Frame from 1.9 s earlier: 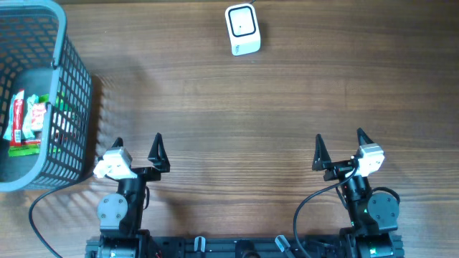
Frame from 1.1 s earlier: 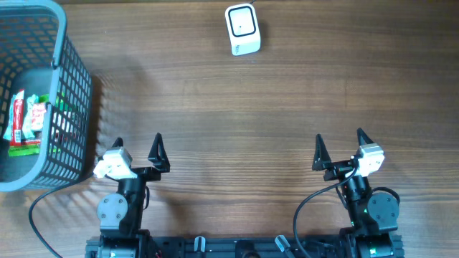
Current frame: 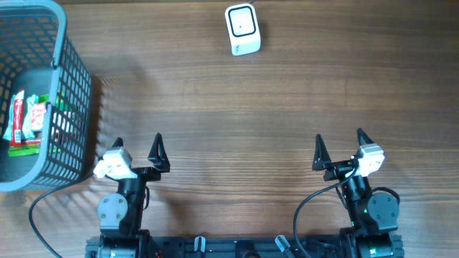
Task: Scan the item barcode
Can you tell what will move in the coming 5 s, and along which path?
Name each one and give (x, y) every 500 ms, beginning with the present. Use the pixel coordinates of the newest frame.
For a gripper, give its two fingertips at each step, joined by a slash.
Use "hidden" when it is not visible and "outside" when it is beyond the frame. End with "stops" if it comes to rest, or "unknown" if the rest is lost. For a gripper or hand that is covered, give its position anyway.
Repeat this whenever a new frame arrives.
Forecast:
robot's left gripper: (122, 138)/(157, 134) (122, 138)/(157, 134) (124, 138)/(158, 135) (106, 149)/(148, 144) (46, 52)/(100, 36) outside (15, 126)/(53, 109) (42, 117)/(68, 108) (54, 120)/(76, 111) (55, 118)/(76, 110) (57, 115)/(70, 109)

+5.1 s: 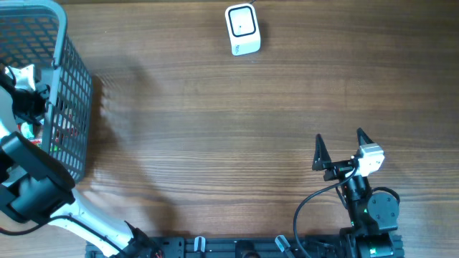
green-lidded jar: (62, 122) (62, 122) (61, 120) (51, 110) (26, 87) (50, 48) (205, 89) (265, 115) (266, 130) stops
robot's left gripper: (53, 112)/(65, 107) (53, 119)/(71, 112) (58, 119)/(73, 113) (61, 122)/(80, 115) (32, 102)/(52, 95) (4, 29)/(40, 28) (209, 88)/(227, 95) (264, 117)/(279, 120) (257, 123)/(281, 127) (245, 120)/(277, 127) (254, 129)/(278, 136)

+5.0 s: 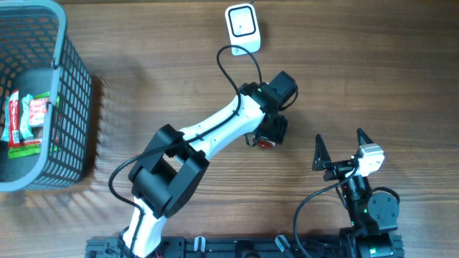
robot's left gripper: (254, 129)/(278, 136) (250, 139)/(283, 137) (249, 133)/(272, 131) (251, 135)/(273, 135) (235, 107)/(270, 108) (45, 22)/(98, 9) outside/(4, 60) outside/(37, 90) outside/(36, 106) (16, 115)/(49, 104) (21, 118)/(53, 107)

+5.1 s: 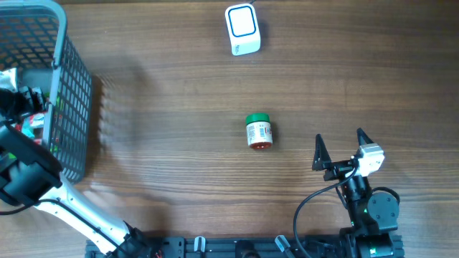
red stick packet: (16, 119) (18, 119) (20, 120) (21, 121) (20, 123) (20, 124) (21, 124) (20, 122) hidden hidden (210, 134)
teal packet: (22, 118) (23, 118) (25, 119) (26, 120) (25, 121) (24, 120) (24, 117) (22, 109) (18, 108) hidden (217, 130)
small pink pack: (39, 115) (40, 116) (41, 116) (42, 117) (42, 116) (41, 116) (40, 115) (38, 115) (34, 114) hidden (227, 143)
robot's left gripper: (23, 118)/(51, 108) (25, 120)/(57, 107) (15, 118)/(49, 104) (3, 122)/(39, 108) (6, 125)/(37, 108) (15, 128)/(42, 111) (24, 129)/(48, 112) (40, 118)/(42, 117) (15, 106)/(17, 104) outside (197, 112)/(200, 112)

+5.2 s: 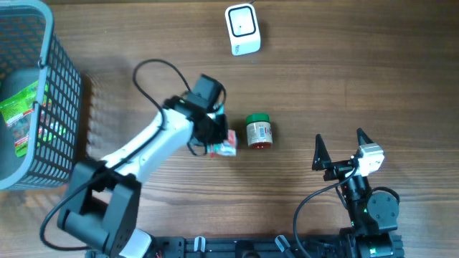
red stick packet: (210, 134) (199, 137) (194, 137) (192, 137) (192, 137) (192, 137) (192, 137) (192, 137) (193, 137) (197, 134) (201, 131)
small pink pack: (227, 143) (228, 154) stops
green snack bag: (30, 118) (30, 118) (30, 118) (30, 118) (29, 118) (19, 108) (19, 89) (103, 108) (158, 139) (161, 140) (163, 139)
robot's left gripper: (215, 137)/(224, 136) (201, 139)/(234, 137) (123, 47)/(166, 36) outside (27, 127)/(58, 107) (47, 123)/(47, 123) outside (116, 125)/(117, 125) (169, 151)/(169, 151) (170, 142)/(173, 141) (158, 147)/(190, 137)

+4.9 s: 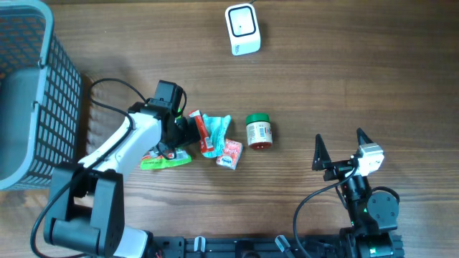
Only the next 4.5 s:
robot's left gripper: (164, 148)/(195, 137) (124, 136)/(159, 123) (107, 140)/(140, 121) stops
robot's right gripper: (318, 135)/(355, 130) (318, 135)/(355, 130) (318, 135)/(355, 130) (318, 135)/(355, 130) (318, 135)/(355, 130) (318, 135)/(355, 129) (339, 135)/(378, 132) (334, 89)/(376, 100) (271, 87)/(302, 94) (243, 110)/(275, 107)

